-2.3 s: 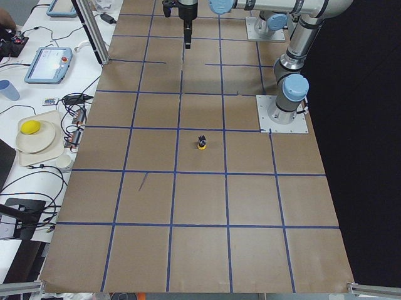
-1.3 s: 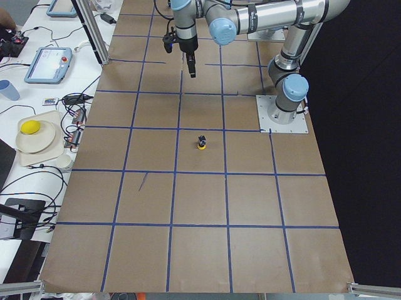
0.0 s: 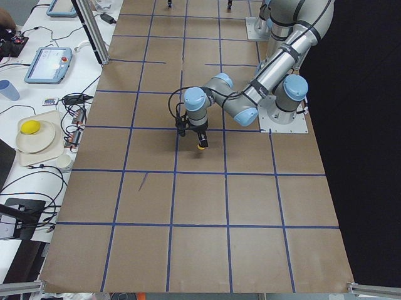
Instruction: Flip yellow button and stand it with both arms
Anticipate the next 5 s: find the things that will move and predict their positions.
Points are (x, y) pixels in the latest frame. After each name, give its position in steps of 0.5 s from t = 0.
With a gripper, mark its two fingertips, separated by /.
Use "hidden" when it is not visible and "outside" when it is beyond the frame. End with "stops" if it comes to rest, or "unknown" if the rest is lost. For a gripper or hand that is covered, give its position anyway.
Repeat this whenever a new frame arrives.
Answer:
robot's left gripper: (205, 146)/(201, 131) (206, 147)/(201, 133) (204, 147)/(200, 135) (202, 146)/(200, 137) (193, 140)/(192, 133) (188, 108)/(188, 100) (190, 63)/(191, 55) (194, 23)/(196, 15) (199, 1)/outside outside outside

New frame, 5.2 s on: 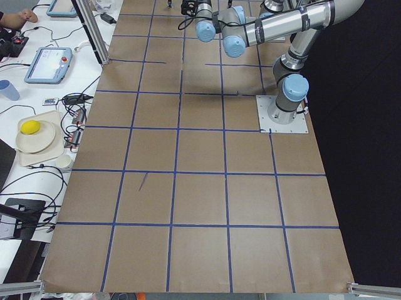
robot's left gripper: outside outside outside outside outside outside outside (195, 9)/outside (186, 29)/(187, 10) (185, 47)/(184, 30) (191, 54)/(190, 41)

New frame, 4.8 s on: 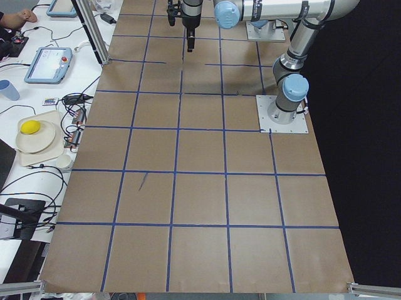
robot's right gripper: outside outside outside outside outside outside (197, 1)/outside (197, 1)/outside (197, 1)/outside (195, 0)/outside outside

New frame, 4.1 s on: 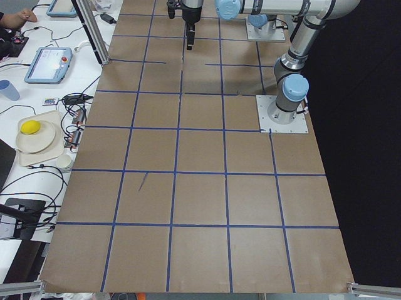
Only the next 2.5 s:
robot's right gripper: (197, 1)/outside outside outside outside outside outside

